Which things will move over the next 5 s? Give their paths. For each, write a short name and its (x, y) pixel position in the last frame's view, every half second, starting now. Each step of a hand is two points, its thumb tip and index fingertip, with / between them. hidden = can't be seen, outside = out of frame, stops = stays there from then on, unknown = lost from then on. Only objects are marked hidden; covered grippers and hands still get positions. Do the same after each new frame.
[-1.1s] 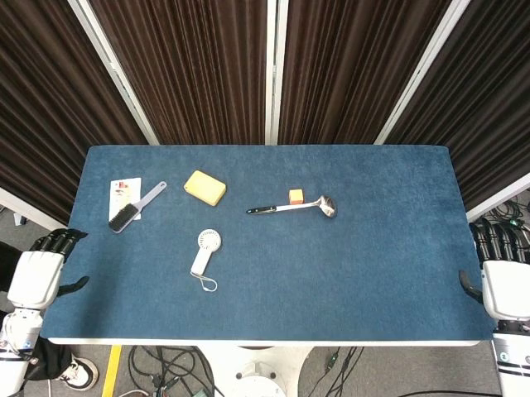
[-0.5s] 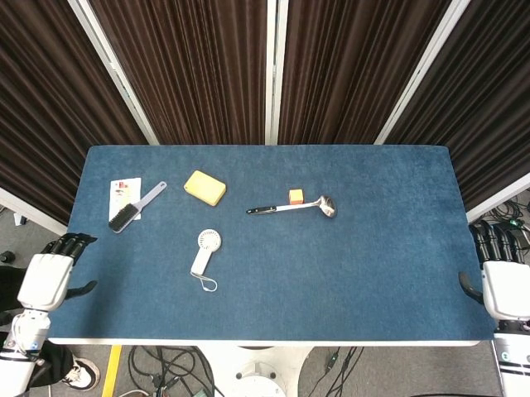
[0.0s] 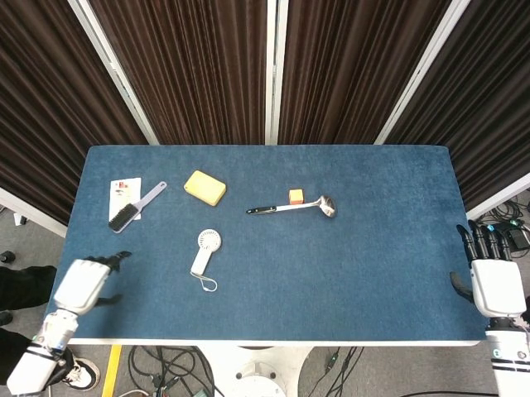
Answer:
left robot hand: (121, 296)/(131, 253) (167, 292)/(184, 266) (186, 285)/(202, 261) (188, 278)/(204, 252) (189, 276)/(205, 252) (189, 276)/(204, 251) (189, 276)/(204, 252) (187, 275)/(203, 250) (188, 275)/(203, 251) (188, 275)/(202, 251) (166, 258)/(176, 228)

